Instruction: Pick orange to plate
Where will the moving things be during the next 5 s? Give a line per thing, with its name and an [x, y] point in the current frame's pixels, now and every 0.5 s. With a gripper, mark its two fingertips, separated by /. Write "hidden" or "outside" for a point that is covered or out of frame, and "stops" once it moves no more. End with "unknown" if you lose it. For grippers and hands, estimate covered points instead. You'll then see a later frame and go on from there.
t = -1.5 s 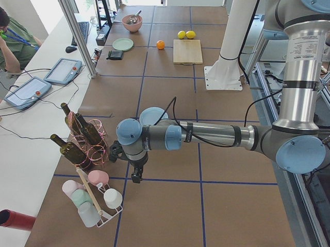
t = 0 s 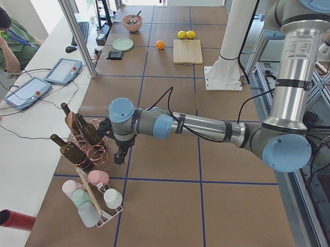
light blue plate: [154, 118] [154, 118] [154, 118] [154, 118] [154, 118] [154, 118] [154, 118] [154, 118] [153, 115] [152, 110] [153, 103]
robot's left gripper: [122, 162]/[131, 145] [121, 156]/[128, 140] [128, 148]/[133, 132] [141, 140]/[143, 125] [150, 135]/[150, 123] [152, 133]/[152, 122] [152, 134]/[152, 125] [153, 134]/[153, 126] [154, 131]/[154, 130] [154, 124]/[154, 124] [146, 105]/[146, 104]
robot's right gripper: [161, 4]/[161, 1] [159, 4]/[158, 1] [159, 5]/[158, 2] [158, 5]/[158, 1] [157, 5]/[157, 1] [157, 5]/[157, 1] [157, 5]/[157, 2] [157, 5]/[157, 2] [157, 5]/[157, 2] [156, 6]/[156, 3] [154, 10]/[154, 7]

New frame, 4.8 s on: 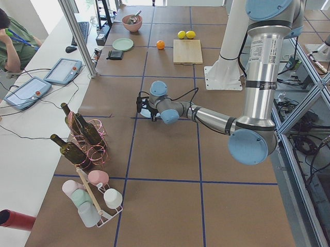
light blue plate: [152, 107] [154, 96] [157, 85] [159, 75] hidden hidden hidden hidden hidden hidden hidden
orange: [160, 45] [160, 45] [160, 45] [160, 45] [160, 45] [160, 45] [160, 45] [159, 44] [157, 44] [156, 45] [154, 52]
robot's left gripper: [150, 114]/[150, 113] [148, 90]/[148, 89] [158, 82]/[158, 82] [162, 84]/[161, 82] [156, 85]/[154, 76] [151, 87]/[148, 76] [150, 88]/[148, 77] [150, 89]/[148, 78] [148, 90]/[147, 78] [142, 93]/[142, 82] [132, 103]/[136, 92]
robot's right gripper: [154, 9]/[155, 5] [153, 15]/[154, 11] [152, 22]/[153, 18] [153, 28]/[154, 24] [156, 35]/[157, 31] [160, 43]/[160, 38] [162, 47]/[162, 41] [162, 49]/[162, 42] [161, 49]/[161, 44] [157, 48]/[157, 43] [154, 52]/[155, 48]

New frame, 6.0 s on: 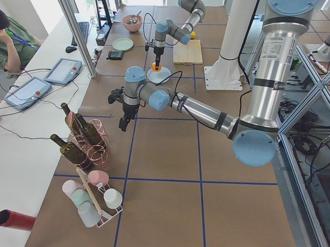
orange: [156, 67] [157, 72] stops
robot's left gripper: [123, 135]/[132, 124] [129, 153]/[139, 141] [131, 163]/[143, 152] [132, 178]/[143, 164] [145, 178]/[153, 160] stops
robot's right gripper: [157, 73]/[158, 68] [158, 77]/[159, 72] [155, 73]/[156, 66] [152, 48]/[152, 42] [152, 27]/[151, 21] [156, 14]/[154, 10] [159, 7]/[157, 4] [163, 4]/[162, 1] stops

